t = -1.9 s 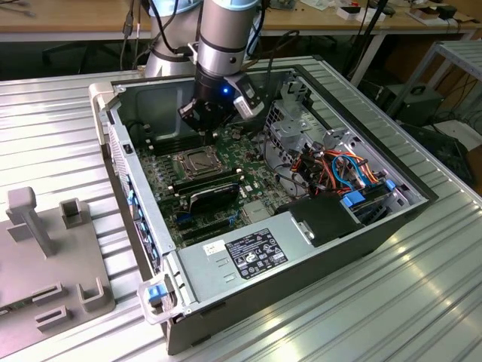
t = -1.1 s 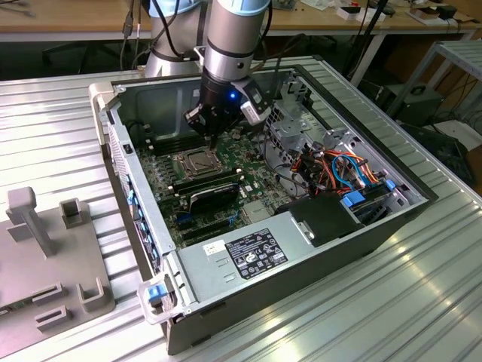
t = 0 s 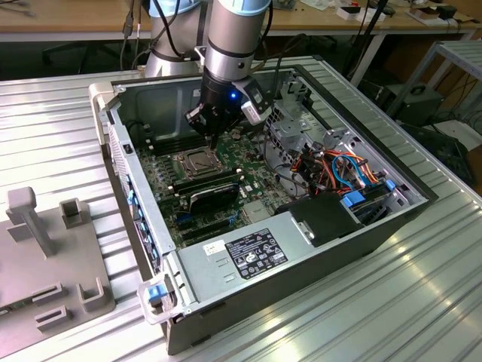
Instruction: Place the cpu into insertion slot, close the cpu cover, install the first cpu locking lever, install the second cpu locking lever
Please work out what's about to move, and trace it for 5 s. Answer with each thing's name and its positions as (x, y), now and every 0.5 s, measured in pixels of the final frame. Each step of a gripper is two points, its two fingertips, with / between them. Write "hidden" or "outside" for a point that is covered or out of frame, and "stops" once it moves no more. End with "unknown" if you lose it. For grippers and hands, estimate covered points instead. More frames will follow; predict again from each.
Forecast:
gripper: (212, 144)/(212, 144) (212, 144)/(212, 144) (213, 143)/(212, 143) (214, 146)/(214, 146) (216, 149)/(216, 150) (218, 152)/(218, 152) (220, 155)/(220, 155) (220, 156)/(220, 156) (222, 158)/(221, 158) (220, 160)/(220, 160) (217, 163)/(217, 163)

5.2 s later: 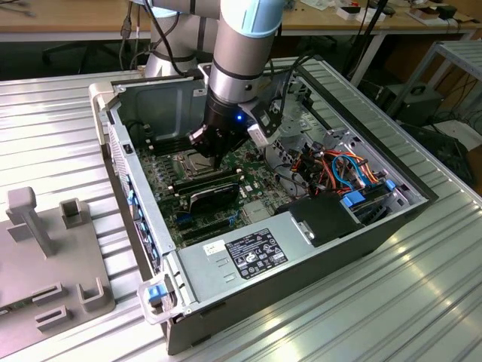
gripper: (215, 164)/(215, 164) (212, 165)/(211, 165) (210, 166)/(209, 166) (210, 166)/(209, 166) (209, 166)/(209, 166) (207, 167)/(207, 167) (206, 168)/(206, 168) (205, 168)/(205, 168) (205, 168)/(205, 168) (203, 169)/(203, 169) (200, 170)/(200, 170)

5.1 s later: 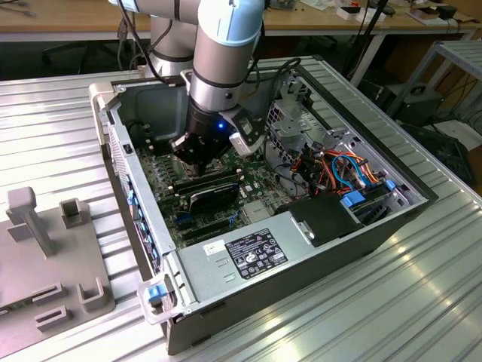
gripper: (200, 171)/(200, 171) (198, 172)/(198, 172) (194, 174)/(193, 174) (190, 175)/(189, 175) (188, 176)/(188, 176) stops

